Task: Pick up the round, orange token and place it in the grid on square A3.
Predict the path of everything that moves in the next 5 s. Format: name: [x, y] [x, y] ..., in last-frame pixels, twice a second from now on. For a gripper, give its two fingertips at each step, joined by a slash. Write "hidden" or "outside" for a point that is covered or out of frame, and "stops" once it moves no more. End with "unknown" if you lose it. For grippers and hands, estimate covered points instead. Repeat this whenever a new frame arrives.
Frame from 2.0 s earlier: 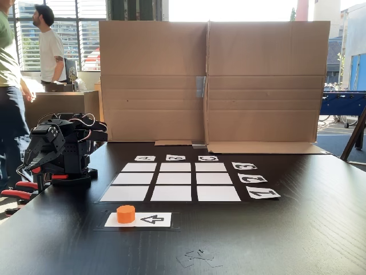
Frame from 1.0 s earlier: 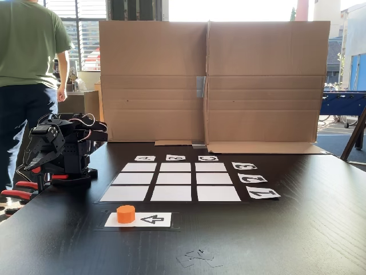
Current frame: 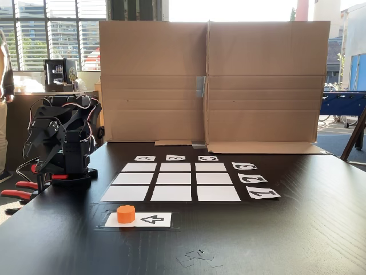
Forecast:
round orange token: [126, 214] [126, 214] [126, 214] [126, 214] [126, 214] [126, 214] [126, 214] [125, 214] [123, 215] [122, 204] [126, 172]
black robot gripper: [36, 171]/[25, 158] [53, 159]/[43, 143] [68, 152]/[65, 147] [79, 156]/[83, 146] [96, 170]/[115, 155] [106, 188]/[138, 177] [107, 205]/[143, 197] [110, 212]/[142, 206] [113, 212]/[135, 213] [112, 203]/[132, 203] [117, 175]/[136, 169]

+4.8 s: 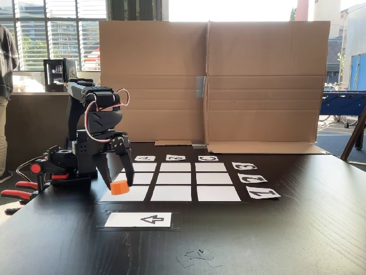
round orange token: [120, 187] [136, 150] [138, 146] [139, 145] [137, 157] [137, 163] stops
black robot gripper: [110, 189]/[130, 186] [128, 153]/[144, 144] [133, 148]/[143, 141] [137, 147]/[141, 142] [135, 159]/[138, 154] [134, 166]/[138, 160] [134, 166]/[140, 154] [145, 154]/[155, 128] [152, 123]/[164, 88] [113, 106]/[117, 83] [48, 138]/[46, 135]

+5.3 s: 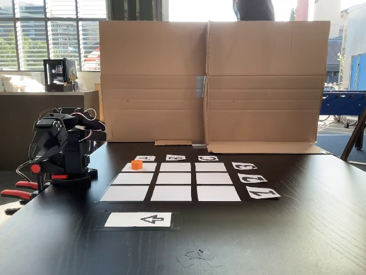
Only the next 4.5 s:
black robot gripper: [33, 164]/[31, 160] [29, 171]/[27, 167] stops

